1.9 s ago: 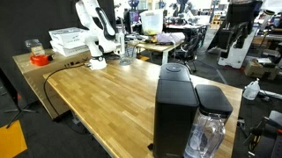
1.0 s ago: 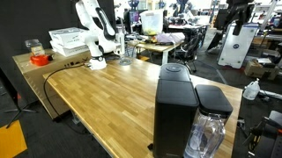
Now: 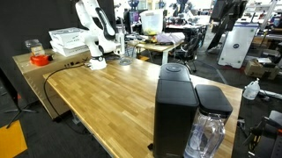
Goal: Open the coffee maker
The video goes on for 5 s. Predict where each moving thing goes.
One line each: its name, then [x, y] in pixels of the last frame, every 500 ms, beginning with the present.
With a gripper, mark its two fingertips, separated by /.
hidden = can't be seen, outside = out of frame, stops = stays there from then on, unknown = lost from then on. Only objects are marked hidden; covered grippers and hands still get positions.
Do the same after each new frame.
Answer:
gripper: [227, 30]/[215, 32] [209, 28]/[202, 22] [205, 28]/[199, 21] [204, 28]/[198, 20] [199, 31]/[198, 19] [197, 35]/[197, 23] [197, 35]/[197, 22] [194, 37]/[194, 24] [191, 42]/[191, 30] [187, 43]/[188, 38] [185, 44]/[185, 43]

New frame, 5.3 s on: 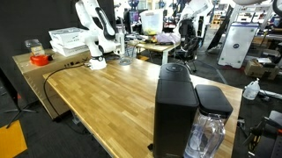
gripper: [182, 46]/[182, 46] [179, 49]/[179, 49] [178, 56]/[178, 56] [175, 59]/[175, 59] [175, 60]/[175, 60] [175, 61]/[175, 61] [175, 65]/[175, 65] [176, 66]/[176, 66] [177, 67]/[177, 67] [177, 68]/[177, 68] [177, 70]/[177, 70]

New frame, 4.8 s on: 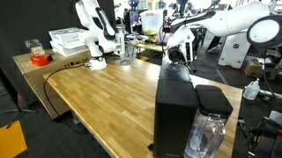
black coffee maker lid with silver handle: [175, 72] [175, 72] [175, 71] [175, 70] [175, 68] [175, 66] stops
gripper: [177, 70]/[177, 70] [176, 70]/[176, 70] [176, 68]/[176, 68] [177, 62]/[177, 62] [178, 57]/[178, 56] [180, 49]/[180, 49] [182, 49]/[182, 49] [187, 47]/[187, 47] [186, 32]/[186, 32] [188, 21]/[188, 20] [194, 11]/[194, 11]

